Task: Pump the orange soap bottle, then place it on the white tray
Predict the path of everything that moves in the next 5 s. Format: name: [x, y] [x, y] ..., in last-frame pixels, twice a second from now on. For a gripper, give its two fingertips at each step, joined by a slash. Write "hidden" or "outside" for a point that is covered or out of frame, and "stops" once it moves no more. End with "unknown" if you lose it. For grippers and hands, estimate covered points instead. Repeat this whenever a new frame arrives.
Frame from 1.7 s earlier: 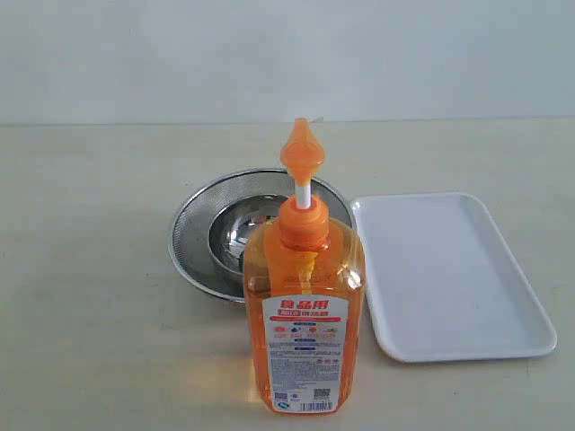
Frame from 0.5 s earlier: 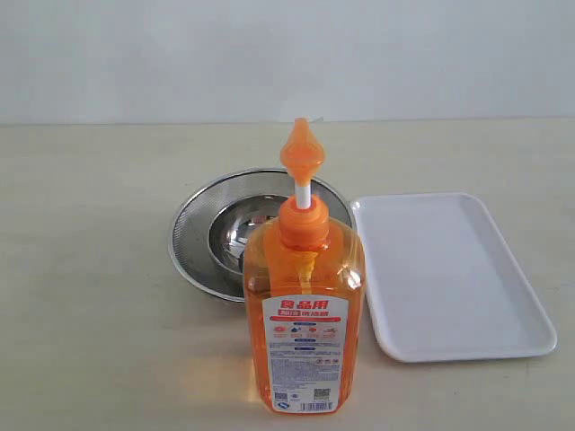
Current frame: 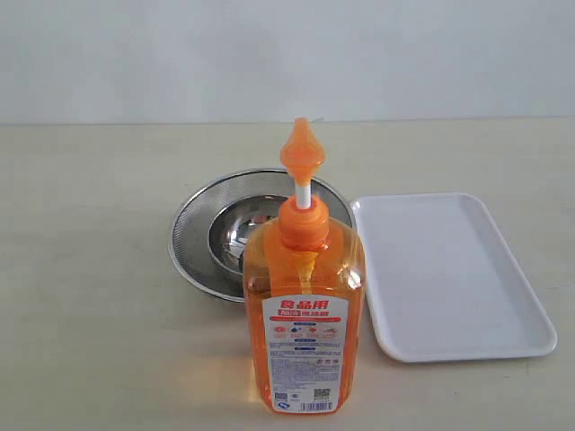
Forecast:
robot's left gripper: outside outside outside outside [169, 251]/[170, 255] [192, 308]/[193, 313] [194, 276]/[203, 339] [193, 240]/[210, 306] [192, 239]/[212, 316] [200, 238]/[215, 342] [280, 237]/[299, 334]

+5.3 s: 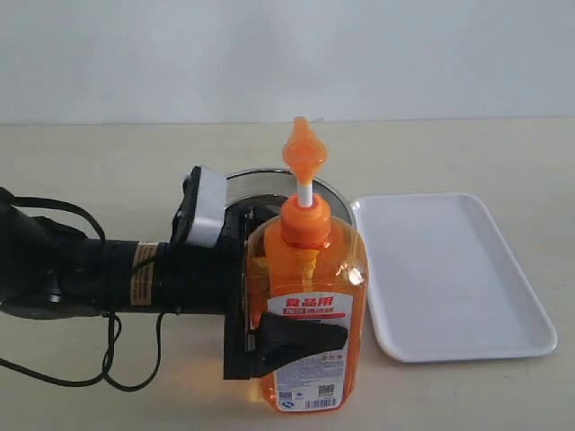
orange soap pump bottle: [306, 284] [317, 287] [316, 301] [317, 299] [316, 273] [309, 216] [243, 175] [162, 138] [95, 110] [86, 123] [84, 124]
robot's left gripper: [326, 243]/[344, 336] [340, 275]/[347, 336] [343, 292]/[343, 359] [343, 289]/[344, 355] [340, 278]/[345, 342] [334, 212]/[343, 280] [290, 116]/[316, 182] [163, 42]/[216, 88] [74, 69]/[137, 102] [45, 109]/[105, 130] [75, 101]/[131, 121]
robot's right gripper: outside outside outside outside outside outside outside outside [402, 94]/[402, 94] [339, 146]/[339, 146] [334, 175]/[334, 175]

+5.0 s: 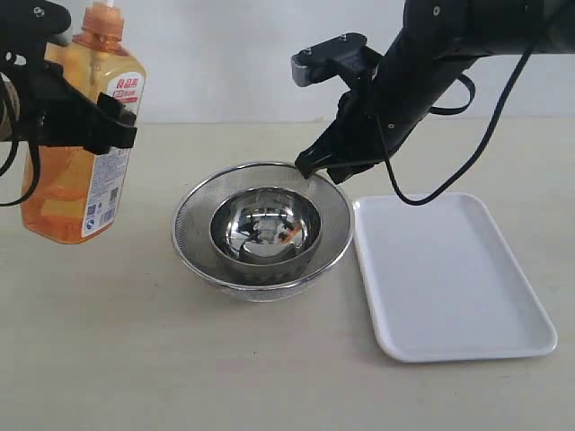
orange soap pump bottle: [84, 124] [50, 106] [66, 133] [105, 155] [111, 160] [109, 160] [108, 161] [107, 165] [113, 186] [125, 190] [125, 191]
small steel bowl: [266, 233] [266, 233] [266, 233] [266, 233] [259, 233] [246, 234] stops
robot's left gripper: [75, 101]/[131, 121] [46, 84]/[105, 105] [45, 116]/[105, 125] [96, 143]/[151, 155] [99, 142]/[154, 155] [98, 142]/[153, 154] [93, 139]/[148, 153] [98, 124]/[154, 135] [103, 170]/[157, 181] [113, 168]/[168, 182] [116, 169]/[170, 183]
robot's right gripper: [334, 175]/[334, 175] [335, 171]/[335, 171] [336, 196]/[336, 196] [334, 204]/[334, 204] [328, 221]/[328, 221] [308, 228]/[308, 228] [321, 174]/[321, 174] [308, 112]/[308, 112] [229, 44]/[229, 44] outside [118, 14]/[118, 14]

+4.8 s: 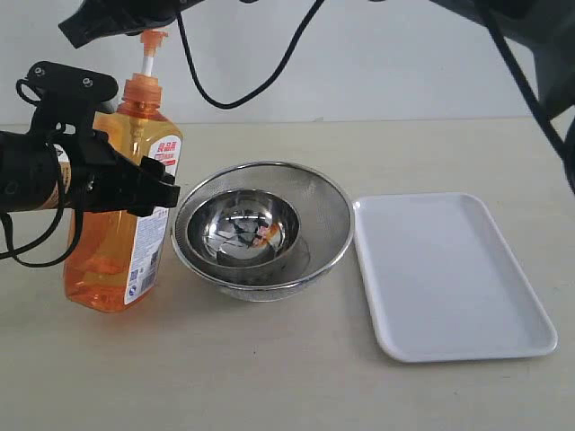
orange soap pump bottle: [125, 190] [126, 192] [125, 191] [124, 191] [124, 191] [126, 193] [127, 196] [122, 193] [111, 191] [71, 192] [19, 196]
robot's left gripper: [114, 169]/[169, 183] [117, 170]/[171, 184] [114, 170]/[169, 185] [113, 170]/[168, 184] [113, 170]/[168, 184] [116, 171]/[170, 185] [119, 173]/[172, 189] [112, 170]/[167, 186] [109, 168]/[164, 185] [58, 185]/[120, 195] outside/[66, 186]
robot's right gripper: [95, 14]/[95, 14] [130, 15]/[130, 15] [165, 28]/[165, 28] [154, 2]/[154, 2] [112, 12]/[112, 12] [122, 18]/[122, 18] [151, 27]/[151, 27] [168, 45]/[168, 45] outside outside [154, 1]/[154, 1]

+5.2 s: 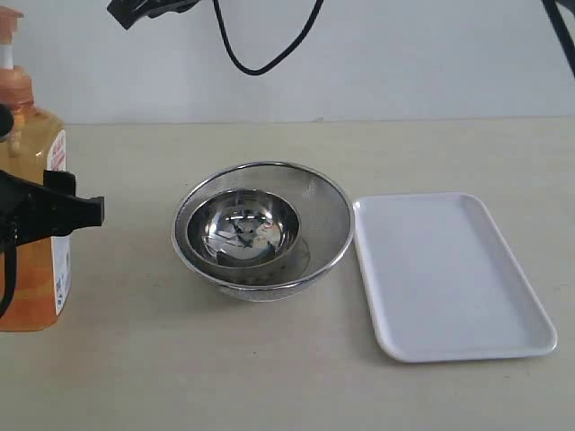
orange soap pump bottle: [14, 194] [30, 206] [58, 212] [65, 214] [65, 215] [65, 215] [67, 217] [69, 219] stops
robot's left gripper: outside/[62, 182] outside/[61, 204] [25, 185]/[96, 196] [41, 186]/[111, 199] [41, 186]/[111, 199] [38, 189]/[109, 201] [43, 191]/[113, 203] [48, 194]/[117, 207] [49, 193]/[118, 207] stops
robot's right gripper: [150, 3]/[150, 3] [148, 9]/[148, 9] outside [80, 13]/[80, 13] [89, 30]/[89, 30] [76, 42]/[76, 42] [62, 37]/[62, 37] [62, 54]/[62, 54] [65, 69]/[65, 69] [77, 74]/[77, 74] [94, 79]/[94, 79]

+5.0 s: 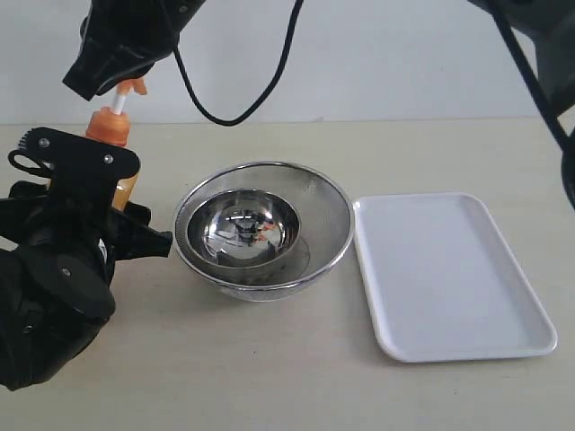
orange soap pump bottle: [73, 220] [73, 220] [72, 219] [71, 218] [71, 218] [71, 218] [71, 218] [77, 208] [83, 198] [97, 187] [113, 196]
robot's left gripper: [53, 194]/[122, 208] [53, 194]/[122, 208] [53, 194]/[121, 208] [52, 193]/[120, 207] [52, 193]/[120, 207] [52, 193]/[120, 207] [50, 192]/[119, 206] [34, 179]/[106, 191] [53, 169]/[122, 180] [68, 161]/[136, 171] [90, 167]/[158, 179]
robot's right gripper: [94, 79]/[94, 79] [102, 87]/[102, 87] [111, 76]/[111, 76] [125, 82]/[125, 82] [144, 88]/[144, 88] [154, 87]/[154, 87] outside outside outside outside outside

